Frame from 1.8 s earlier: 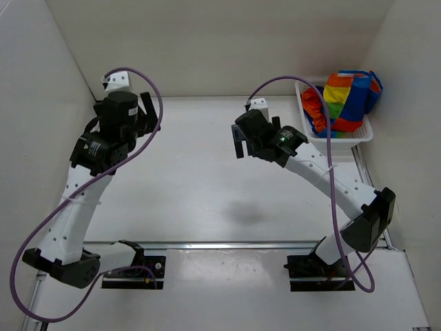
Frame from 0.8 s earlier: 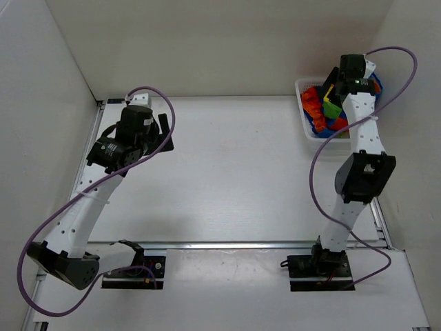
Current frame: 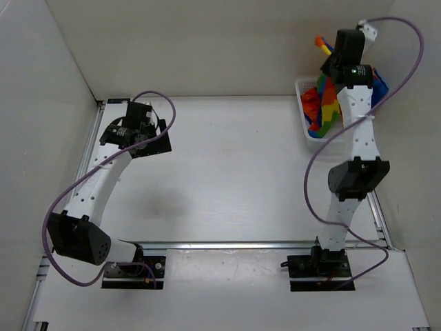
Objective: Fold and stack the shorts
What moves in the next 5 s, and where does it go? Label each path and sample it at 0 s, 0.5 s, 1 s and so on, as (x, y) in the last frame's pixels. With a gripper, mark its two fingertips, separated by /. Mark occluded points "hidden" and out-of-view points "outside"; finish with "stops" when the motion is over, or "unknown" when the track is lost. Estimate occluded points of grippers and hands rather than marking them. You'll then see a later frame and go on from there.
rainbow striped shorts: (340, 97) (271, 124) (232, 166) (224, 181) (225, 179) (224, 178) (214, 169) (214, 121) (217, 144) (217, 168) (217, 168)
robot's left gripper: (145, 154)/(168, 149) (121, 150)/(144, 139) (128, 158)/(149, 146) (146, 204)/(163, 189) (158, 182)/(158, 182) (158, 175)/(158, 175) (153, 148)/(153, 148) (141, 95)/(141, 95) (147, 178)/(160, 167) (152, 189)/(157, 185) (157, 225)/(173, 209)
robot's right gripper: (330, 67)/(330, 67) (281, 34)/(281, 34) (221, 107)/(242, 109) (258, 153)/(275, 156) (237, 144)/(257, 145) (230, 134)/(248, 135) (234, 137)/(234, 137) (261, 58)/(261, 58) (280, 166)/(299, 169) (282, 182)/(292, 186) (252, 191)/(269, 198)

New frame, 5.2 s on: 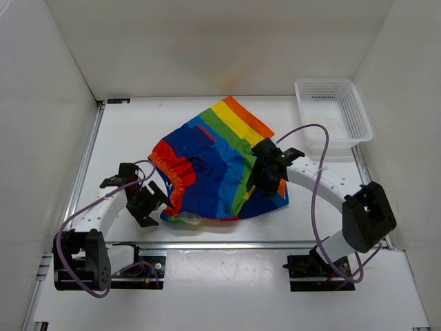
rainbow striped shorts: (217, 168) (218, 166) (225, 120) (221, 146) (218, 160) (218, 160) (219, 150) (219, 131) (225, 115) (251, 133) (241, 148)
robot's left gripper: (159, 223)/(173, 207) (167, 212)/(167, 212) (156, 105)/(156, 104) (155, 202)/(172, 187) (154, 212)/(169, 197) (163, 194)/(164, 193) (163, 192)/(163, 191) (157, 136)/(157, 136) (151, 95)/(152, 94) (149, 102)/(150, 102) (168, 105)/(169, 104)
robot's right gripper: (249, 190)/(261, 195) (263, 187)/(263, 187) (276, 98)/(276, 98) (272, 198)/(293, 204) (272, 210)/(287, 222) (269, 218)/(280, 234) (269, 211)/(274, 219) (279, 141)/(279, 141) (342, 89)/(342, 89) (393, 59)/(393, 59) (317, 40)/(317, 40)

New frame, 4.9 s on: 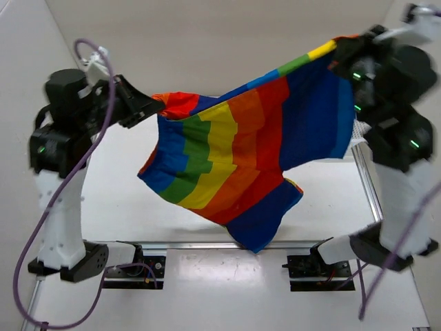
rainbow striped shorts: (248, 141) (217, 170) (210, 169) (204, 180) (203, 191) (191, 189) (185, 188) (183, 191) (183, 193) (185, 187) (202, 167)
robot's left gripper: (163, 104)/(164, 103) (166, 123)/(167, 122) (155, 125)/(156, 125) (145, 146)/(146, 146) (140, 181)/(141, 181) (134, 143)/(135, 142) (121, 159)/(122, 158) (110, 182)/(124, 167) (119, 180)/(122, 177) (121, 179)/(121, 178) (141, 191)/(142, 190)
robot's right gripper: (339, 39)/(339, 39) (265, 93)/(265, 93) (262, 111)/(262, 111) (249, 172)/(249, 172) (247, 229)/(247, 229) (223, 212)/(223, 212) (201, 225)/(201, 225) (222, 208)/(243, 200) (229, 201)/(247, 208) (228, 197)/(228, 197) (250, 140)/(258, 142)

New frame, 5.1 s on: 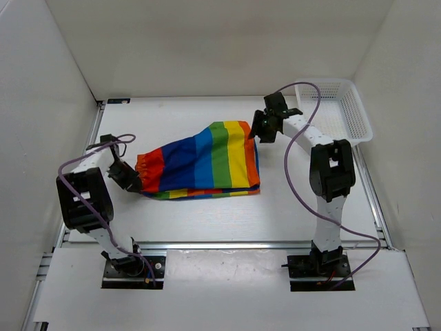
rainbow striped shorts: (205, 164) (205, 164) (203, 164) (202, 164) (208, 169) (213, 171) (213, 171) (212, 170) stops
robot's left gripper: (140, 192)/(142, 190) (129, 190)/(143, 176) (139, 192)/(142, 190) (141, 191)/(141, 191) (143, 193)/(144, 192) (135, 196)/(148, 183) (157, 153)/(157, 153) (163, 162)/(163, 162) (137, 154)/(153, 143) (140, 192)/(152, 178) (147, 189)/(150, 185)
robot's right gripper: (249, 138)/(260, 141) (256, 151)/(269, 156) (250, 180)/(263, 191) (248, 184)/(252, 188) (258, 189)/(258, 189) (260, 192)/(273, 200) (264, 178)/(276, 183) (266, 173)/(273, 176) (269, 174)/(279, 177) (270, 172)/(281, 176) (273, 175)/(284, 179)

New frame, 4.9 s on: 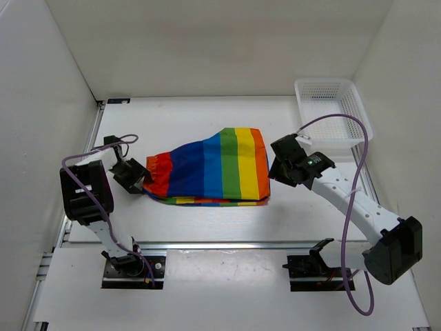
rainbow striped shorts: (212, 170) (196, 166) (187, 156) (197, 157) (197, 155) (200, 157) (207, 161) stops
robot's left gripper: (144, 192)/(152, 182) (133, 171)/(134, 170) (134, 138)/(136, 137) (149, 139)/(151, 139) (148, 136)/(150, 136) (178, 129)/(180, 129) (213, 150)/(214, 150) (222, 153)/(224, 154) (222, 151)/(243, 154) (195, 127)/(210, 125) (181, 151)/(181, 151)
robot's right gripper: (273, 175)/(283, 179) (275, 175)/(285, 179) (251, 175)/(262, 177) (232, 162)/(240, 163) (238, 160)/(245, 162) (236, 163)/(236, 163) (236, 164)/(236, 164) (236, 163)/(236, 163) (237, 164)/(237, 164) (247, 168)/(248, 169) (233, 142)/(233, 142)

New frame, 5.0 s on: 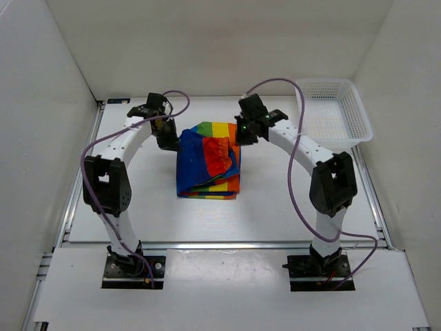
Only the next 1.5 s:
rainbow striped shorts: (209, 161) (213, 160) (217, 160) (220, 159)
robot's left gripper: (181, 151)/(181, 151) (190, 150)/(190, 150) (190, 148)/(190, 148) (136, 133)/(157, 124)
robot's right gripper: (236, 145)/(236, 145) (224, 151)/(224, 151) (232, 147)/(240, 148) (291, 133)/(315, 140)

